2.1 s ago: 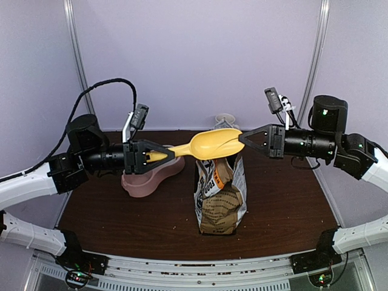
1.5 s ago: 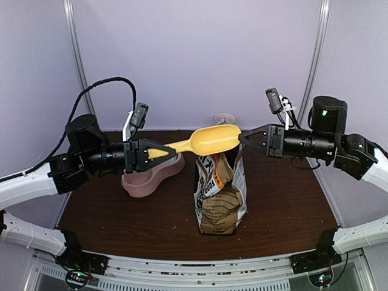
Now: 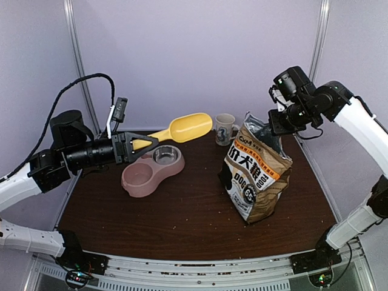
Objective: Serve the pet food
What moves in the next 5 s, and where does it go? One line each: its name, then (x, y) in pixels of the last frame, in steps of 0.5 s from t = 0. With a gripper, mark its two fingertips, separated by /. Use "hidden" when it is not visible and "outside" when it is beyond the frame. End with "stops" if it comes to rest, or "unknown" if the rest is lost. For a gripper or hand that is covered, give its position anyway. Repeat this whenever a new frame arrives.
yellow plastic scoop: (180, 130) (172, 144) (168, 184) (178, 203) (203, 199) (227, 203) (235, 206) (219, 197) (210, 191) (207, 189) (204, 186)
dog food bag: (256, 170) (267, 181) (245, 201) (241, 202) (240, 203) (243, 202) (249, 200) (250, 195) (252, 193) (254, 192) (255, 191)
robot's left gripper: (155, 141)/(157, 141) (149, 149)/(151, 149) (142, 188)/(144, 190) (159, 209)/(162, 211) (185, 199)/(190, 201) (213, 207)/(216, 208) (216, 211)/(218, 211) (199, 201)/(201, 199) (188, 196)/(189, 194) (183, 193)/(184, 190) (180, 192)/(181, 189)
robot's right gripper: (274, 127)/(275, 127) (241, 162)/(242, 162) (206, 189)/(207, 189) (204, 192)/(204, 192) (201, 192)/(202, 192) (207, 189)/(207, 189) (215, 186)/(216, 186) (223, 177)/(224, 177) (229, 172)/(229, 172) (233, 168)/(234, 168) (235, 167)/(235, 167)

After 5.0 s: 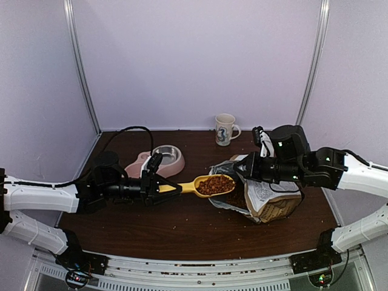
yellow plastic scoop: (204, 186) (200, 177) (181, 164) (151, 155) (131, 160) (125, 169) (124, 176) (124, 178) (123, 177) (122, 174) (119, 170)
robot's left gripper: (180, 192)/(181, 189) (176, 184)/(176, 181) (162, 175)/(161, 171) (130, 164)/(129, 160) (116, 173)/(116, 168) (112, 180)/(112, 175) (112, 187)/(112, 183) (111, 185)/(112, 180) (111, 182)/(113, 178) (111, 178)/(113, 174) (106, 173)/(109, 170)

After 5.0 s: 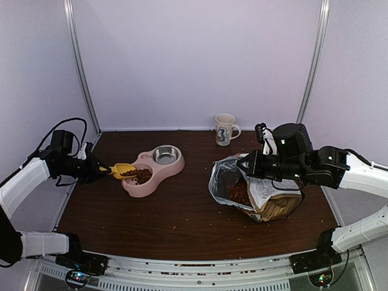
yellow plastic scoop: (120, 170) (114, 165) (132, 167) (171, 170) (189, 187) (216, 195) (242, 203) (235, 207) (219, 200) (209, 190) (204, 182)
dog food bag: (256, 189) (256, 189) (254, 191) (249, 194) (244, 196) (246, 197) (248, 199) (250, 197) (252, 196) (253, 195) (255, 193)
robot's left gripper: (107, 174)/(110, 171) (100, 166)/(104, 165) (113, 162)/(116, 162) (145, 170)/(146, 173) (168, 186)/(172, 189) (211, 197)/(216, 199) (225, 201)/(228, 203) (220, 207)/(223, 209) (196, 201)/(199, 201) (184, 191)/(185, 189) (180, 188)/(181, 185)
robot's right gripper: (238, 163)/(239, 163) (239, 163)/(239, 163) (238, 163)/(239, 163) (223, 172)/(224, 172) (213, 177)/(214, 176) (210, 179)/(211, 179) (219, 178)/(219, 178) (226, 175)/(226, 175) (232, 171)/(232, 171) (237, 167)/(237, 167) (242, 163)/(242, 163)

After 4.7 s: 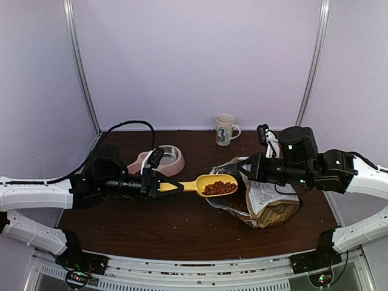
yellow plastic scoop: (206, 186) (200, 174) (179, 154) (136, 158) (120, 166) (121, 177) (119, 172) (115, 168) (113, 162) (111, 152) (110, 148)
robot's left gripper: (181, 190)/(182, 188) (175, 181)/(176, 178) (156, 159)/(156, 154) (115, 164)/(115, 160) (108, 181)/(108, 176) (109, 186)/(110, 182) (107, 181)/(108, 177) (102, 175)/(105, 172) (100, 168)/(103, 165) (97, 156)/(101, 154) (92, 146)/(96, 145)

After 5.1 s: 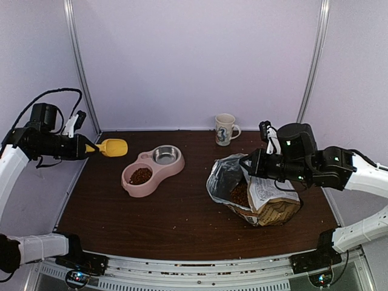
yellow plastic scoop: (110, 148) (164, 173) (198, 190) (234, 197) (254, 209) (232, 211) (217, 202) (210, 189) (191, 174) (161, 158) (141, 150)
dog food bag: (254, 191) (249, 195) (245, 199) (247, 200) (254, 202) (254, 200) (254, 199) (255, 197) stops
robot's left gripper: (95, 151)/(99, 150) (141, 174)/(142, 176) (177, 190)/(181, 192) (219, 199)/(224, 202) (235, 210)/(238, 213) (217, 213)/(220, 214) (196, 202)/(198, 200) (185, 192)/(185, 190) (175, 182)/(174, 179) (143, 163)/(143, 159) (127, 158)/(128, 155)
robot's right gripper: (241, 161)/(241, 161) (227, 169)/(228, 169) (218, 178)/(219, 178) (220, 182)/(221, 182) (230, 184)/(230, 184) (231, 177)/(232, 177) (235, 174)/(235, 174) (241, 170)/(241, 170) (242, 168)/(243, 169) stops

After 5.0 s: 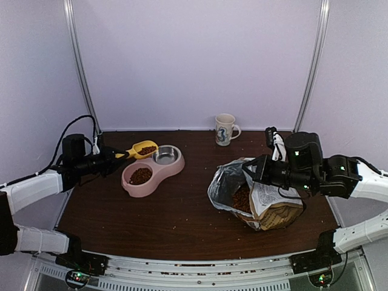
yellow plastic scoop: (141, 150) (141, 150) (141, 150) (142, 147) (149, 143) (167, 146) (205, 190) (230, 191) (252, 205) (238, 205) (245, 188)
robot's left gripper: (126, 158)/(128, 154) (128, 153)/(131, 150) (128, 152)/(131, 150) (129, 145)/(132, 143) (135, 148)/(139, 148) (146, 147)/(150, 150) (177, 195)/(181, 198) (215, 196)/(220, 199) (233, 205)/(237, 209) (220, 206)/(224, 211) (230, 193)/(235, 198)
robot's right gripper: (244, 166)/(244, 166) (245, 165)/(245, 165) (245, 164)/(246, 164) (245, 163)/(246, 163) (246, 162)/(246, 163) (245, 163)/(245, 163) (232, 170)/(232, 170) (225, 178)/(225, 178) (234, 178)/(235, 178) (237, 175)/(237, 175) (241, 171)/(242, 171)

